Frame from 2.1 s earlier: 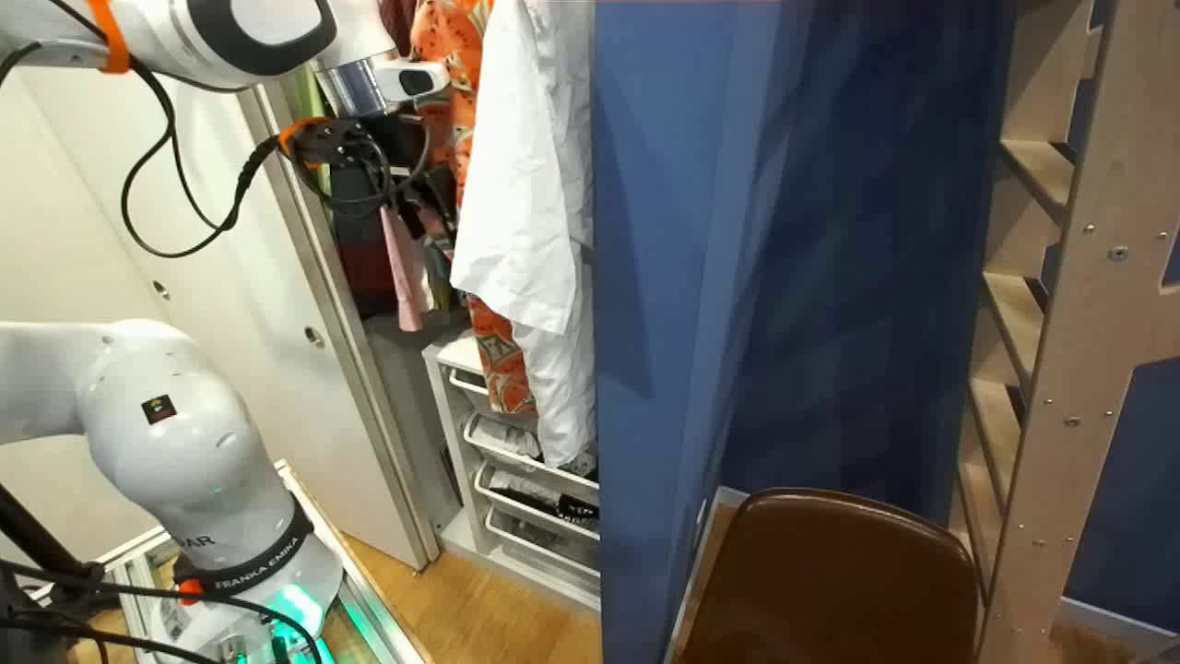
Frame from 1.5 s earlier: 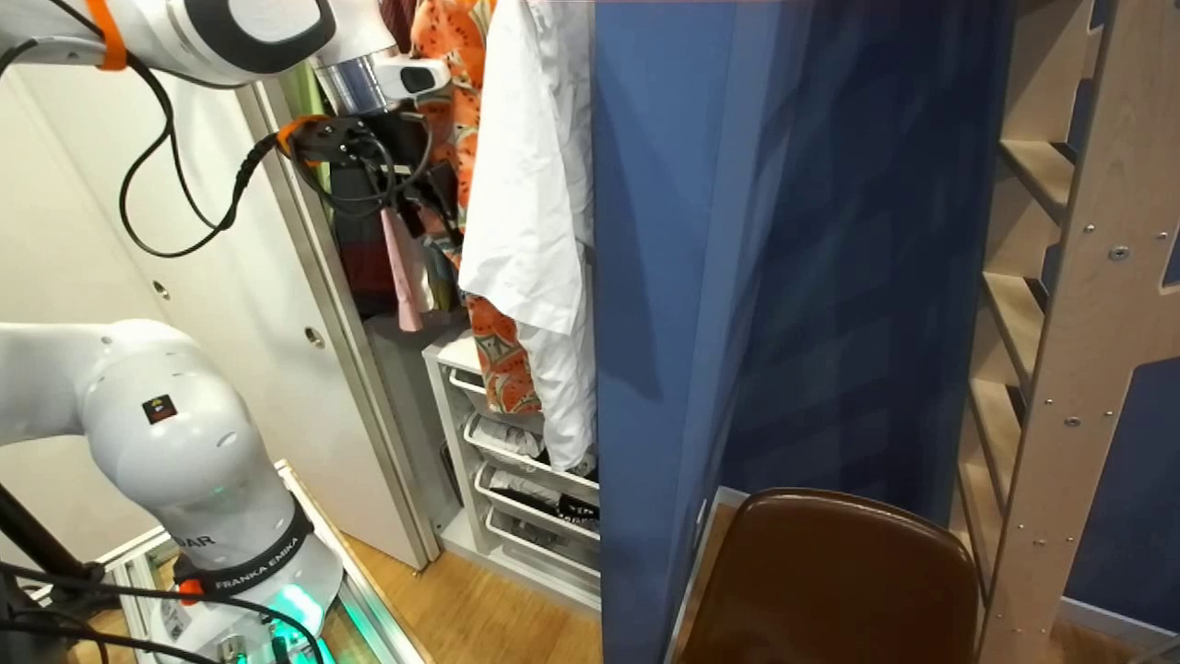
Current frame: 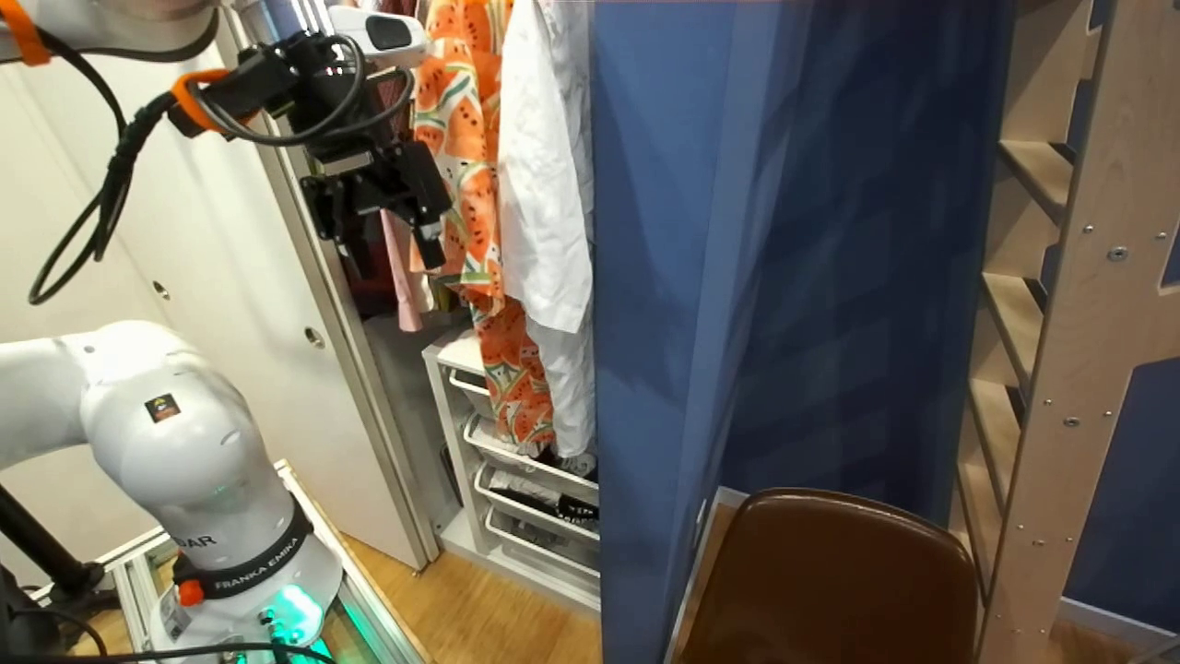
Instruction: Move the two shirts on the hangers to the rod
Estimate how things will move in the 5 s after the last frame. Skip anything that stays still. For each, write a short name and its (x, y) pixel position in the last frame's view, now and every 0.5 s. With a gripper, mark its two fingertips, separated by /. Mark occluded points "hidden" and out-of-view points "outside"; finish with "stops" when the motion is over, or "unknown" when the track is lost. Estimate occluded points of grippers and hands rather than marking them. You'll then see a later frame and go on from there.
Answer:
orange watermelon-print shirt: (485, 199) (494, 203) (492, 203) (492, 203) (492, 203) (489, 202) (485, 201) (481, 199) (470, 197) (455, 193) (471, 197)
black robot gripper: (363, 275)/(435, 264) (356, 270)/(432, 255) (358, 260)/(435, 242) (372, 161)/(450, 136) (387, 65)/(474, 42) outside outside outside outside outside outside

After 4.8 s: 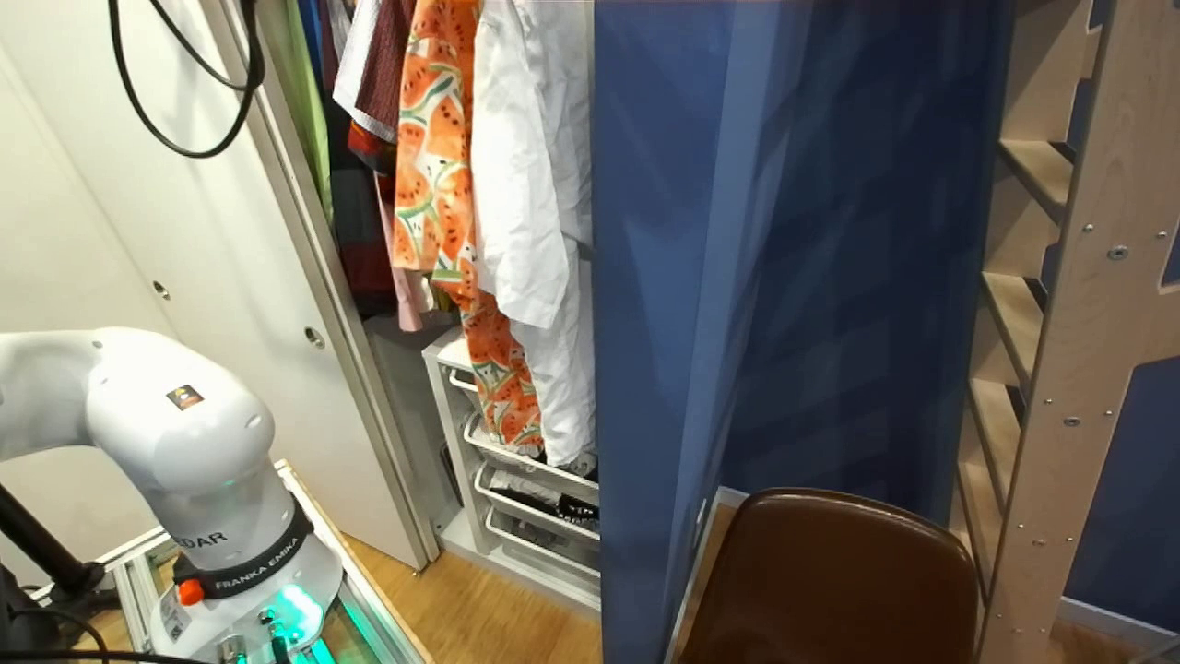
orange watermelon-print shirt: (466, 195) (477, 199) (476, 199) (480, 198) (494, 195) (486, 196) (477, 197) (467, 194) (476, 193) (460, 189) (431, 188)
white shirt: (538, 208) (547, 208) (547, 208) (548, 208) (553, 207) (549, 207) (544, 206) (536, 204) (538, 203) (525, 200) (505, 198)

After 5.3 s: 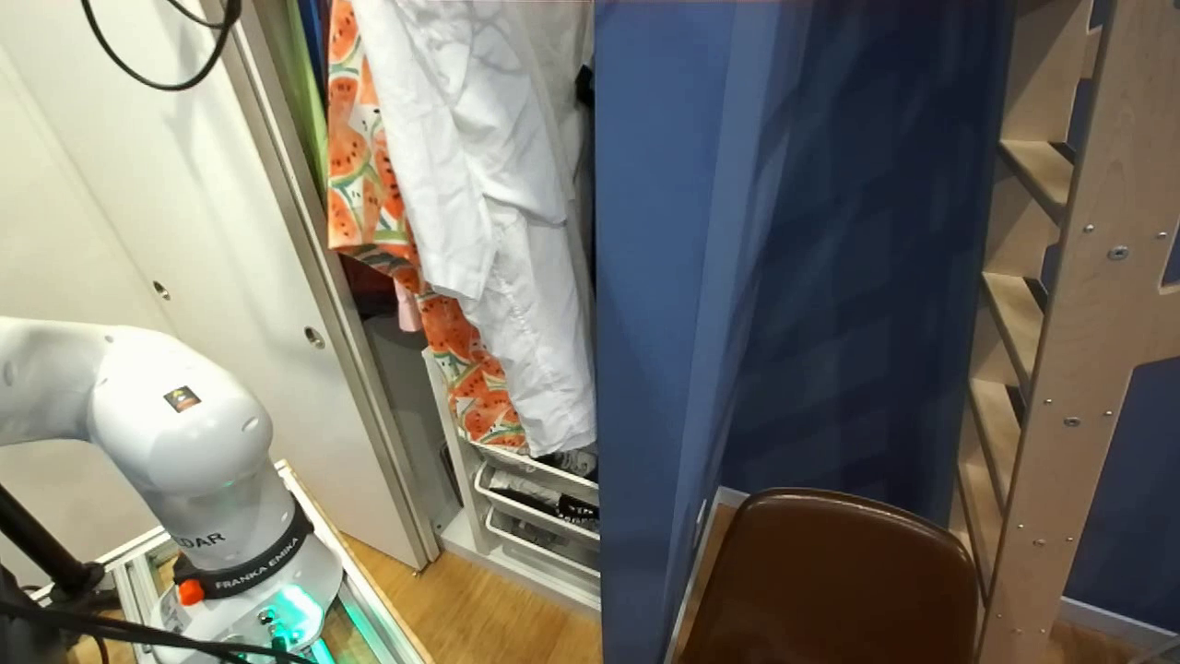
orange watermelon-print shirt: (407, 188) (356, 181) (387, 184) (454, 155) (475, 124) (493, 109) (501, 103) (505, 110) (533, 96) (545, 84) (544, 85)
white shirt: (490, 197) (444, 189) (468, 193) (509, 159) (527, 132) (540, 113) (546, 105) (551, 112) (571, 96) (582, 86) (581, 86)

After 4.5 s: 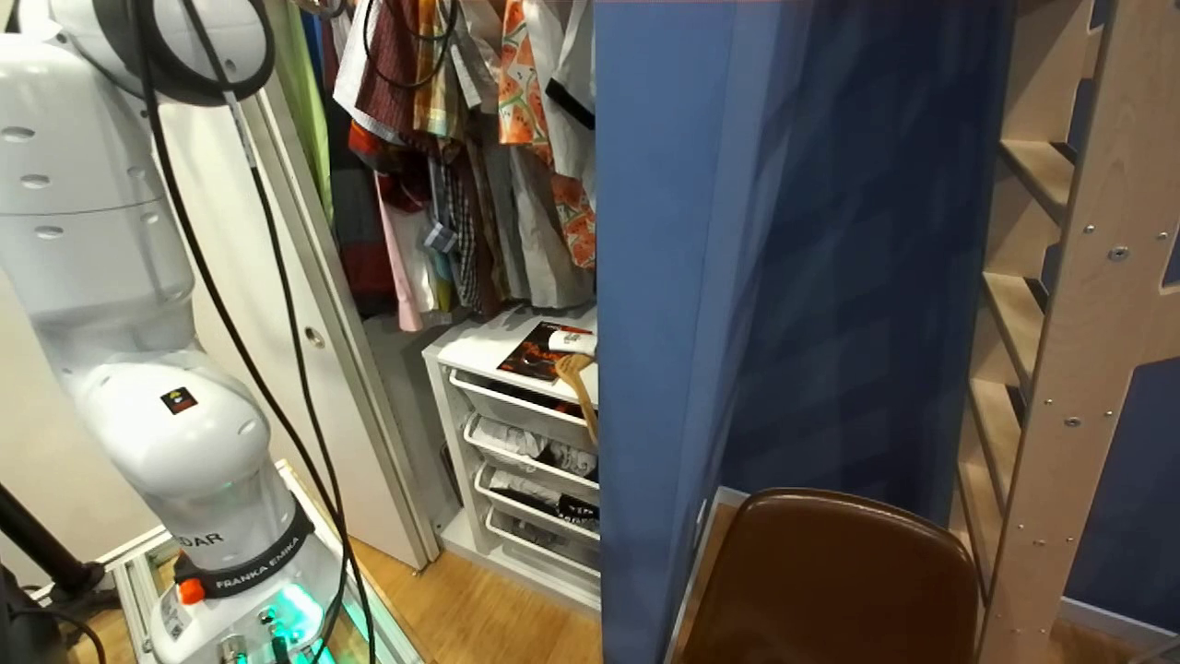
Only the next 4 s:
orange watermelon-print shirt: (546, 83) (544, 85) (543, 89) (542, 92) (533, 96) (508, 101) stops
white shirt: (583, 85) (581, 87) (581, 90) (581, 94) (574, 99) (555, 105) stops

